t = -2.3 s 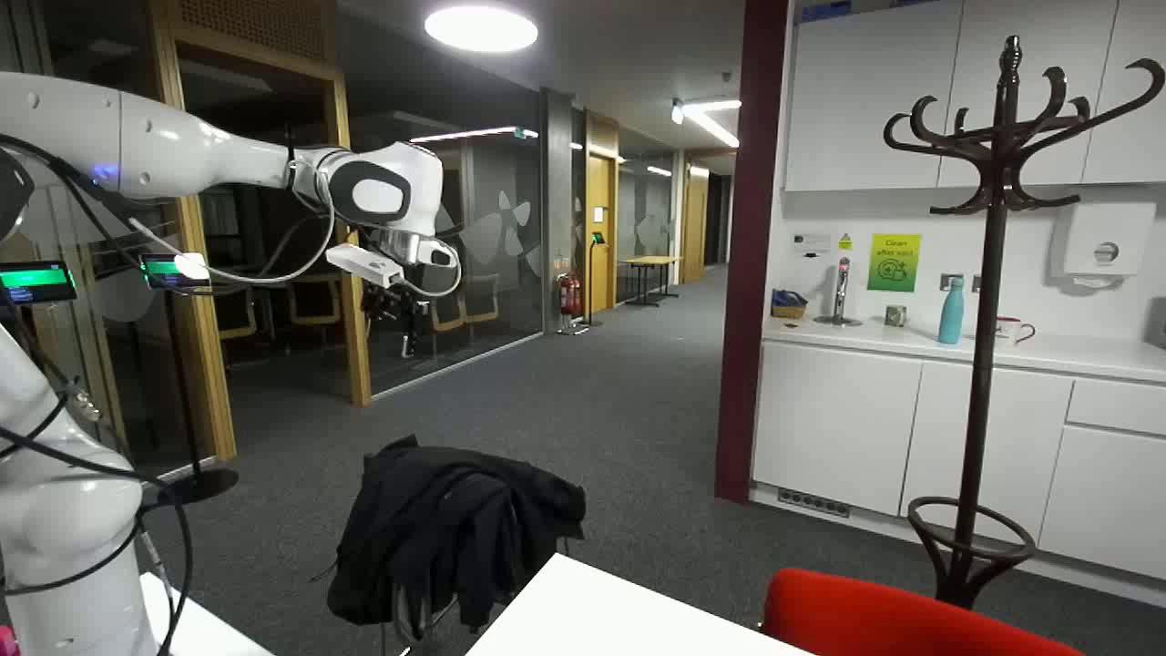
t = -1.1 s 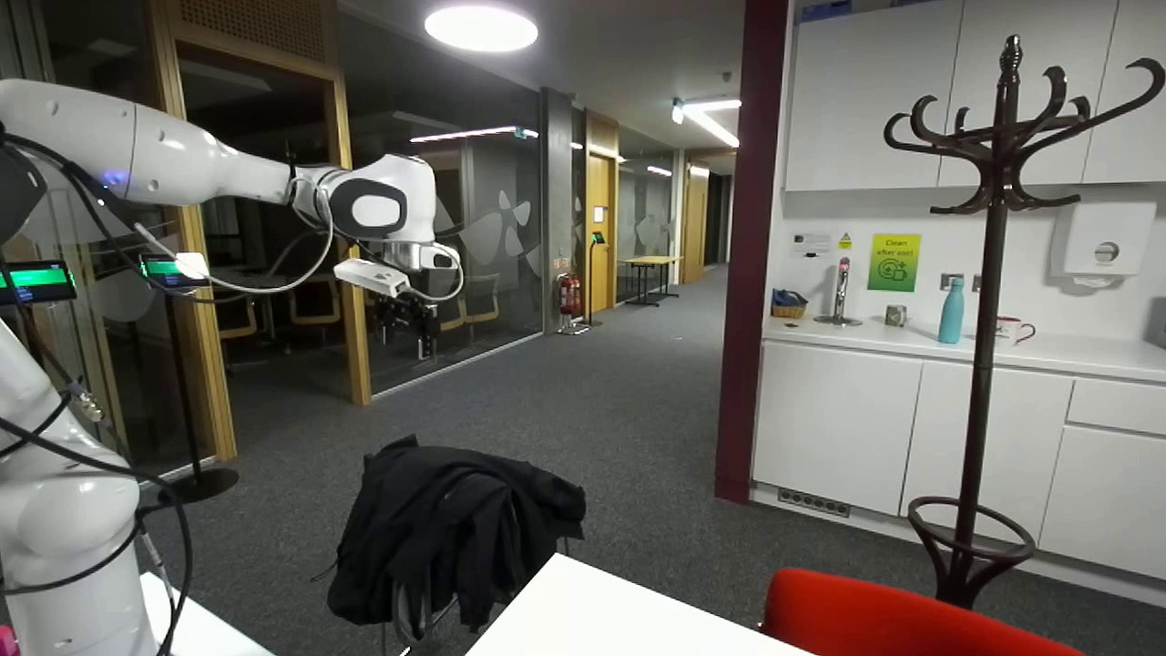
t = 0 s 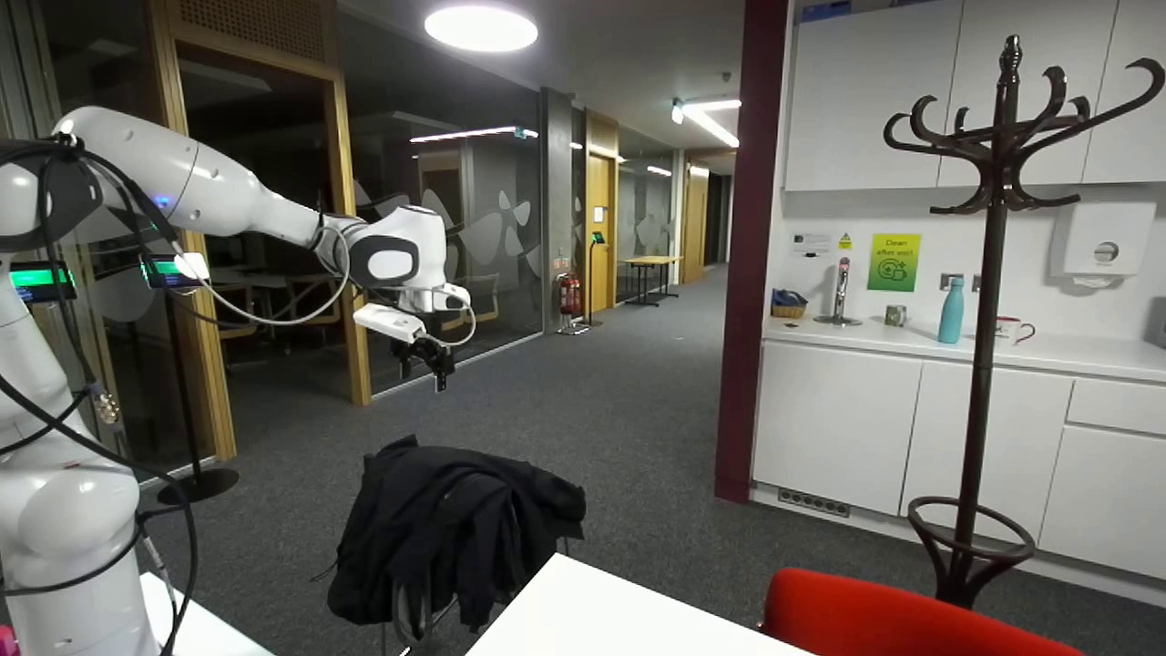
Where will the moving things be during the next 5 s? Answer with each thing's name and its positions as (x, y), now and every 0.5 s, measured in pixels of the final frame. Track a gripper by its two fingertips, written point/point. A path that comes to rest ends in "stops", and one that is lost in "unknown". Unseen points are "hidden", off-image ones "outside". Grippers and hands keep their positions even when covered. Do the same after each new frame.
gripper: (440, 392)/(409, 379) (434, 400)/(403, 388) (430, 424)/(396, 414) (430, 445)/(396, 435) (450, 438)/(415, 434) (458, 431)/(424, 431) (446, 438)/(411, 434) (455, 430)/(421, 431) (457, 424)/(423, 430) (448, 447)/(413, 446) (447, 464)/(413, 460)

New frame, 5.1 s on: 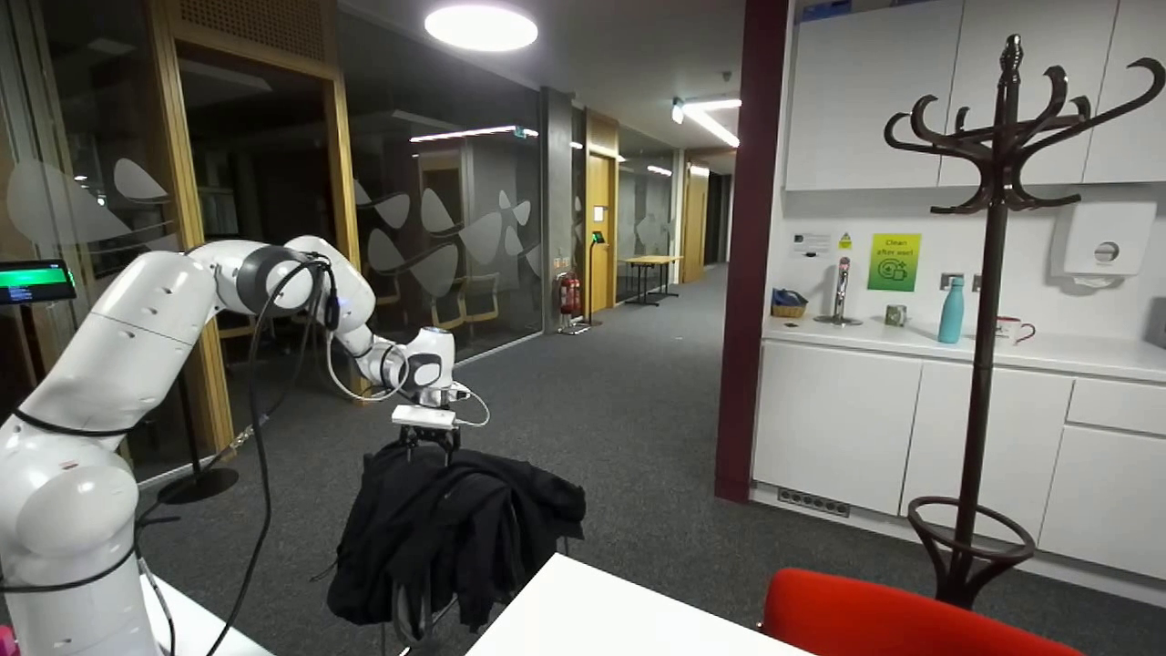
black jacket: (455, 516) (455, 516) (454, 516) (452, 512) (458, 500) (470, 486) (484, 480) (494, 487) (497, 489) (529, 492) (585, 494)
gripper: (447, 465)/(414, 461) (447, 466)/(423, 465) (439, 464)/(436, 464) (444, 456)/(443, 456) (467, 408)/(466, 408) (490, 368)/(489, 368) (514, 368)/(513, 368) (520, 379)/(519, 380) (520, 383)/(519, 383) (566, 384)/(566, 384) (623, 377)/(622, 378)

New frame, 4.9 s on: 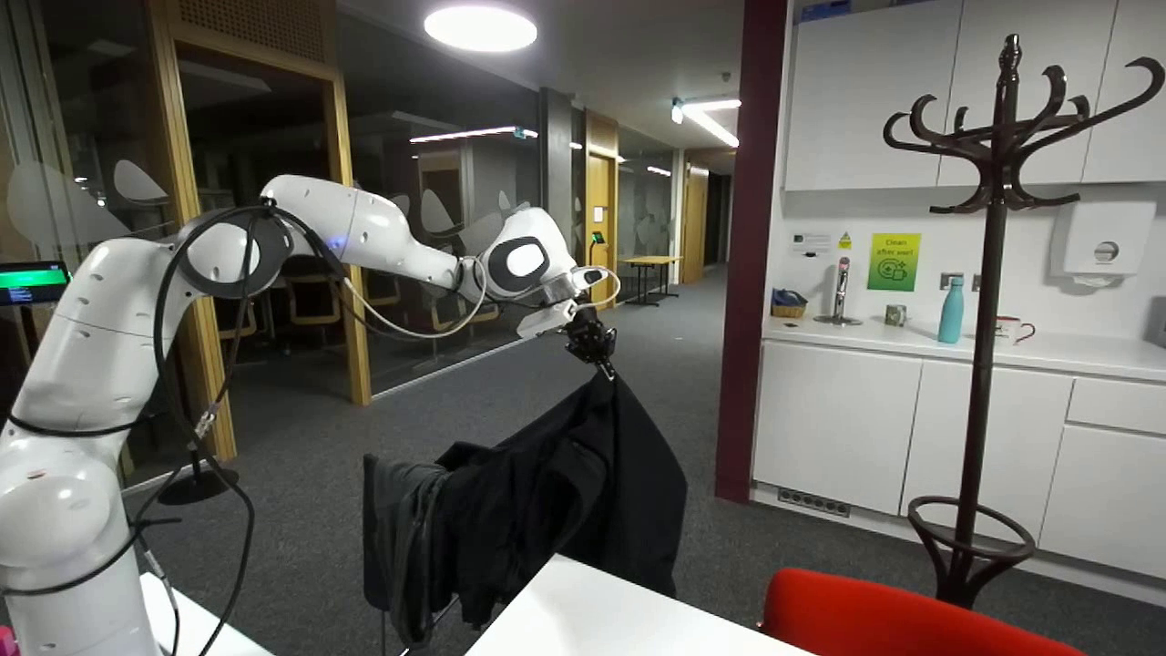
black jacket: (579, 492) (602, 501) (608, 504) (613, 509) (615, 534) (614, 556) hidden hidden hidden hidden hidden
gripper: (613, 377)/(612, 378) (635, 380)/(635, 380) (641, 382)/(641, 382) (644, 387)/(644, 387) (655, 395)/(654, 395) (666, 387)/(650, 388) (661, 375)/(635, 378) (615, 344)/(591, 347) (553, 332)/(527, 331) (507, 346)/(477, 340) (506, 353)/(476, 346)

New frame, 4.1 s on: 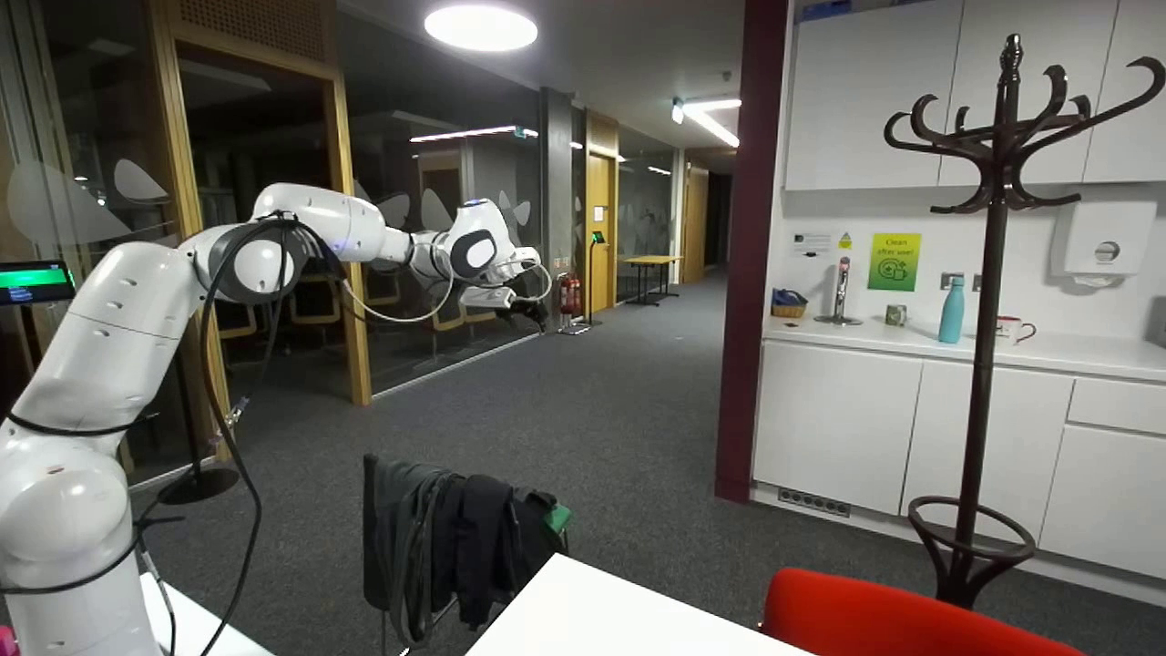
gripper: (545, 333)/(518, 331) (507, 346)/(477, 340) (503, 356)/(473, 349) (448, 388)/(417, 380) (427, 396)/(394, 395) (419, 402)/(387, 401) (417, 408)/(384, 408) (402, 420)/(370, 427) (395, 439)/(368, 442) (406, 442)/(380, 447) (407, 446)/(381, 448)

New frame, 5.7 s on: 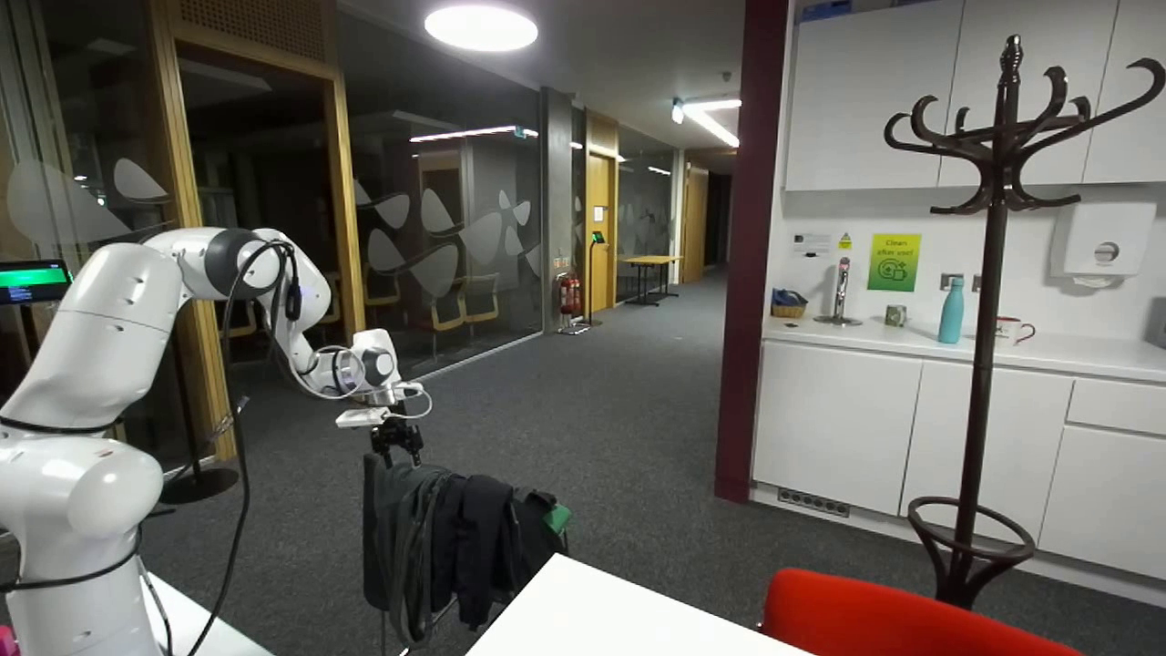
dark grey garment: (412, 543) (412, 543) (412, 543) (412, 543) (410, 543) (407, 539) (414, 515) (428, 482) (442, 464) (454, 471) (461, 477)
gripper: (417, 466)/(392, 468) (425, 465)/(398, 465) (427, 473)/(399, 470) (425, 479)/(407, 476) (419, 477)/(414, 476) (420, 472)/(416, 471) (431, 425)/(427, 426) (443, 391)/(440, 392) (456, 373)/(454, 374) stops

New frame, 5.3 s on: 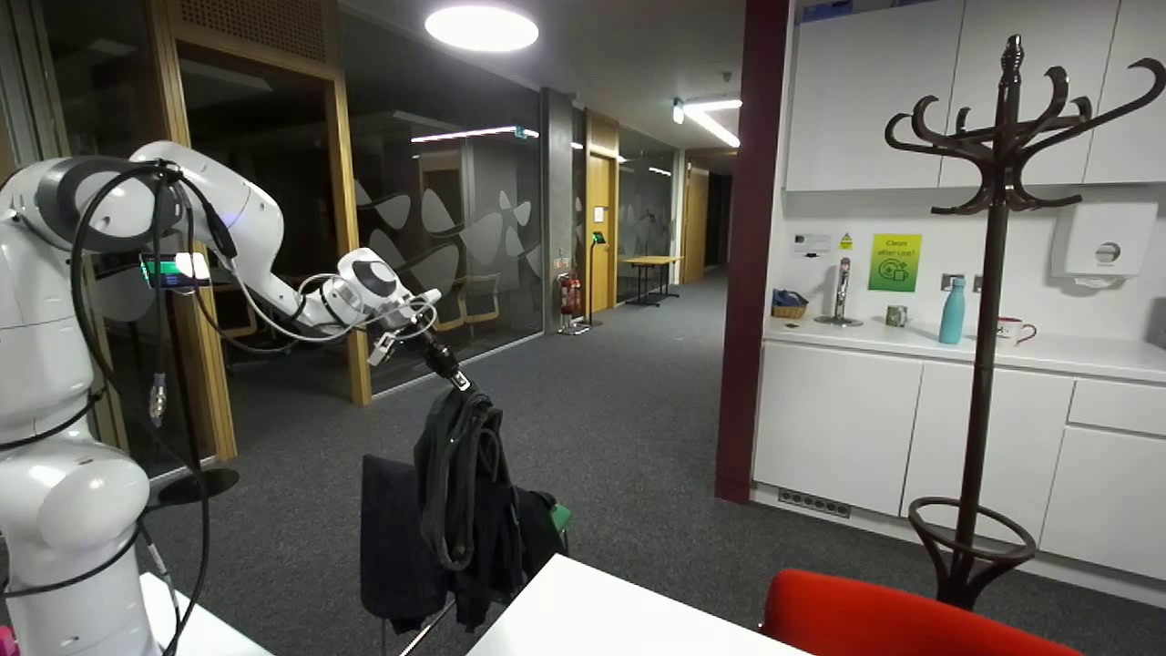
dark grey garment: (463, 479) (505, 497) (536, 512) (548, 521) (539, 527) hidden hidden hidden hidden hidden hidden
gripper: (467, 386)/(465, 387) (519, 399)/(519, 399) (547, 415)/(548, 414) (550, 429)/(550, 428) (553, 423)/(554, 422) (567, 394)/(568, 393) (567, 391)/(568, 386) (531, 380)/(530, 372) (466, 376)/(458, 365) (443, 387)/(428, 381) (435, 401)/(417, 394)

